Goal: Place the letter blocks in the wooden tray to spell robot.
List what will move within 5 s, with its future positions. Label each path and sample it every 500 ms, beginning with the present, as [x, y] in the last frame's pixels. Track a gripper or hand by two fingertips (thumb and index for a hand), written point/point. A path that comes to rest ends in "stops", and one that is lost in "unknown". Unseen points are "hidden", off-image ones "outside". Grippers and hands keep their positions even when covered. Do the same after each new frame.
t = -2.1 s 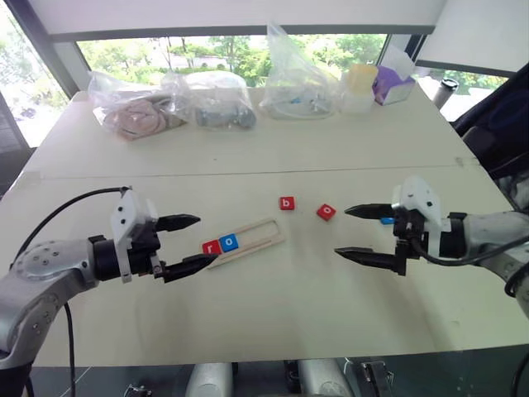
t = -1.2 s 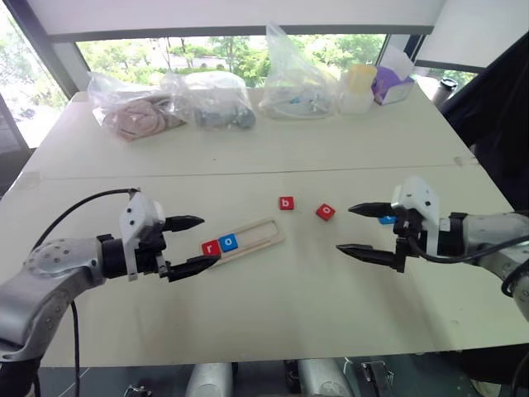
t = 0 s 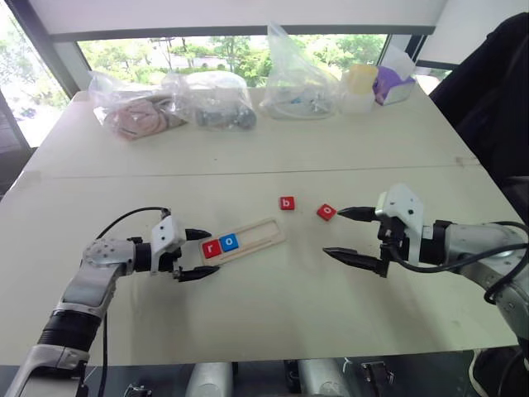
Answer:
wooden tray: [242, 242] [242, 243] [241, 245] [260, 251] [293, 269] [290, 268] [284, 267] stops
red letter r block: [212, 248] [212, 249] [212, 251] [230, 254] [261, 265] [258, 265] [251, 266] stops
blue letter o block: [228, 242] [228, 243] [228, 245] [246, 251] [279, 265] [276, 265] [270, 265] stops
left gripper: [212, 235]/[221, 267] [211, 237]/[221, 268] [211, 240]/[220, 269] [231, 241]/[236, 272] [264, 251]/[264, 285] [259, 251]/[260, 286] [241, 248]/[243, 284] [205, 229]/[217, 262] [223, 190]/[241, 223] [229, 187]/[248, 222] [236, 189]/[255, 225]
right gripper: [336, 213]/[322, 249] [335, 211]/[321, 248] [333, 209]/[319, 246] [334, 205]/[319, 242] [337, 206]/[322, 241] [338, 205]/[321, 240] [329, 201]/[311, 236] [304, 193]/[284, 220] [284, 195]/[270, 211] [279, 195]/[269, 209] [285, 195]/[277, 208]

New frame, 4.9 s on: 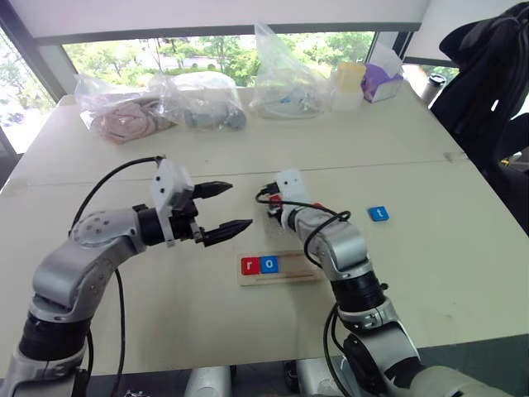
red letter b block: [276, 201] [318, 201] [364, 252] [363, 253] [363, 253] [357, 254] [330, 256] [303, 258] [292, 259] stops
left gripper: [233, 185]/[253, 221] [246, 203]/[265, 240] [255, 217]/[270, 257] [252, 218]/[267, 259] [245, 221]/[260, 264] [241, 223]/[256, 265] [240, 223]/[257, 264] [239, 222]/[257, 263] stops
right gripper: [276, 195]/[269, 208] [318, 195]/[312, 208] [365, 245]/[355, 256] [376, 232]/[353, 256] [364, 234]/[362, 270] [352, 239]/[351, 267] [324, 244]/[326, 268] [297, 249]/[301, 269] [286, 238]/[288, 260] [288, 209]/[282, 238] [287, 198]/[279, 231]

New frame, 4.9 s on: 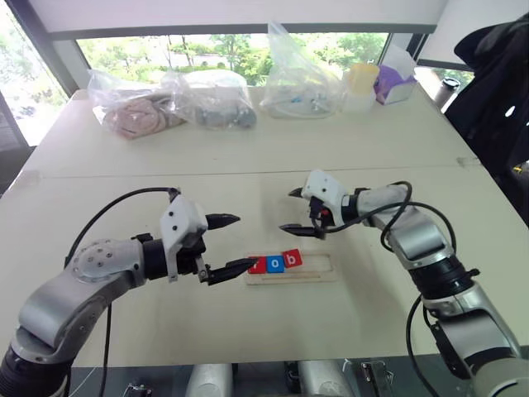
red letter o block: hidden hidden hidden hidden hidden [324, 211] [323, 211] [346, 220] [369, 247] [373, 253] [372, 253]
left gripper: [241, 218]/[260, 261] [241, 218]/[259, 261] [242, 217]/[259, 259] [242, 216]/[260, 257] [242, 215]/[260, 256] [245, 212]/[264, 252] [250, 208]/[268, 248] [256, 211]/[274, 250] [267, 213]/[281, 253] [265, 213]/[279, 253] [260, 219]/[271, 261]
right gripper: [288, 194]/[279, 227] [287, 214]/[282, 249] [292, 216]/[286, 252] [297, 215]/[291, 250] [303, 213]/[295, 248] [324, 200]/[307, 223] [332, 205]/[312, 218] [350, 212]/[337, 223] [370, 239]/[358, 249] [381, 232]/[360, 257] [375, 236]/[363, 261]
human hand: outside outside outside outside outside outside outside outside outside [508, 196]/[510, 204] [496, 184]/[492, 182]

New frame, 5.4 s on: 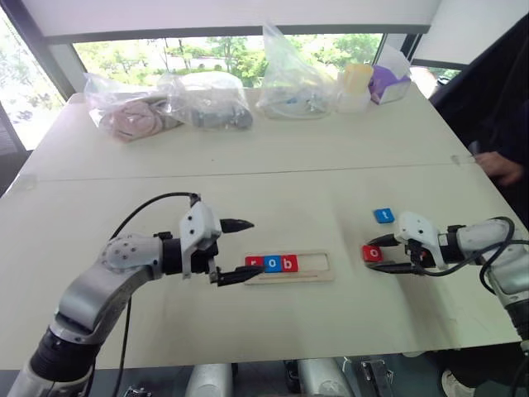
red letter o block: [372, 253] [351, 247] [324, 256] [313, 261] [309, 262] stops
left gripper: [255, 225]/[264, 268] [246, 237]/[252, 283] [249, 237]/[254, 285] [250, 242]/[255, 291] [245, 253]/[249, 302] [241, 257]/[244, 307] [248, 245]/[253, 295] [256, 234]/[263, 283] [259, 234]/[265, 283] [261, 237]/[266, 286] [261, 238]/[265, 287]
right gripper: [367, 243]/[367, 265] [346, 238]/[347, 257] [319, 246]/[321, 267] [308, 251]/[312, 270] [302, 248]/[307, 280] [299, 233]/[302, 272] [296, 224]/[297, 262] [303, 217]/[299, 252] [331, 212]/[321, 240] [365, 208]/[348, 227] [388, 208]/[375, 219]
human hand: [484, 171]/[474, 160] [520, 191]/[521, 201] [526, 202]/[525, 210] [525, 194]/[522, 201] [519, 176]/[509, 186] [511, 177]/[502, 187] [507, 178]/[499, 187] [523, 178]/[517, 189] [525, 185]/[519, 195] [521, 192]/[516, 201] [518, 198]/[513, 206]

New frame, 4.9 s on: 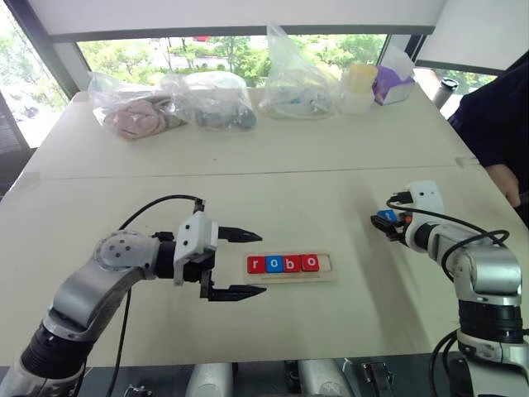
blue letter t block: [387, 217] [377, 230] [369, 247] [361, 264] [360, 263] [347, 261] [328, 262] [325, 260] [327, 260] [324, 260] [321, 262]
right gripper: [392, 204]/[370, 218] [383, 218]/[371, 237] [376, 231]/[367, 259] [369, 243]/[362, 280] [359, 246]/[360, 275] [344, 252]/[347, 271] [324, 252]/[328, 271] [321, 251]/[326, 269] [323, 250]/[328, 269] [320, 251]/[325, 270] [317, 252]/[322, 272]

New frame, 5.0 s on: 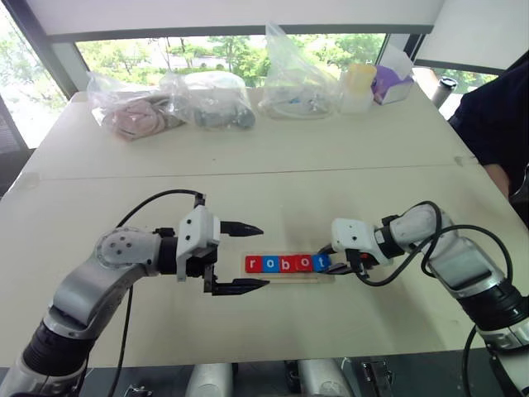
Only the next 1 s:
right gripper: [317, 252]/[322, 272] [314, 245]/[320, 280] [313, 236]/[318, 276]

